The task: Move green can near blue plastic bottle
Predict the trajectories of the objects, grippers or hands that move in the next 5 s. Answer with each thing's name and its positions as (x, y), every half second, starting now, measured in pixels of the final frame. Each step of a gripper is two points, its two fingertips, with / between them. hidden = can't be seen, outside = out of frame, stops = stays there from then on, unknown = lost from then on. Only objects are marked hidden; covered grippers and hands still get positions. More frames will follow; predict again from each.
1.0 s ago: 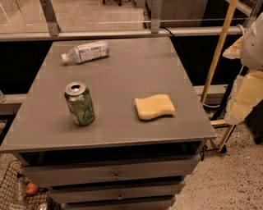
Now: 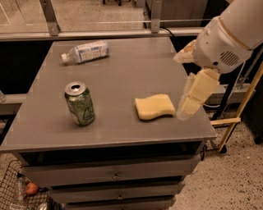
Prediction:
green soda can: (80, 104) (80, 104) (80, 104) (80, 104) (80, 104) (80, 104) (80, 104) (81, 102) (85, 95) (102, 86) (114, 81)
robot gripper with yellow fingers: (182, 117)/(175, 59) (142, 121)/(139, 62) (137, 120)/(134, 62) (118, 122)/(120, 69) (100, 123)/(105, 73) (86, 123)/(92, 75) (73, 122)/(81, 80) (71, 109)/(78, 85) (76, 102)/(83, 78) (94, 92)/(102, 69) (105, 86)/(113, 65)

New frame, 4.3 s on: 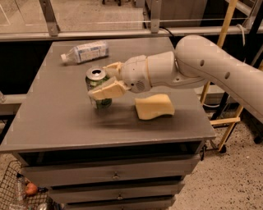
green soda can: (99, 88) (110, 83) (121, 77) (128, 70) (121, 58) (114, 48) (109, 45) (106, 47) (103, 49) (101, 49) (100, 50)
robot gripper with yellow fingers: (90, 94)/(98, 71) (101, 88)/(110, 66) (112, 82)/(121, 62) (119, 73)/(128, 55) (112, 60)/(122, 43) (105, 49)/(115, 33) (101, 46)/(110, 32) (97, 49)/(106, 35) (93, 49)/(103, 36) (92, 49)/(102, 36) (91, 49)/(100, 37)

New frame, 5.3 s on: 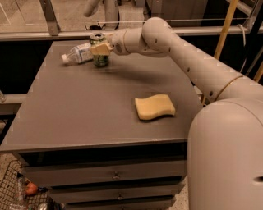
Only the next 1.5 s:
robot gripper with yellow fingers: (90, 50)/(100, 37) (89, 53)/(101, 35) (88, 57)/(102, 34) (87, 59)/(103, 32)

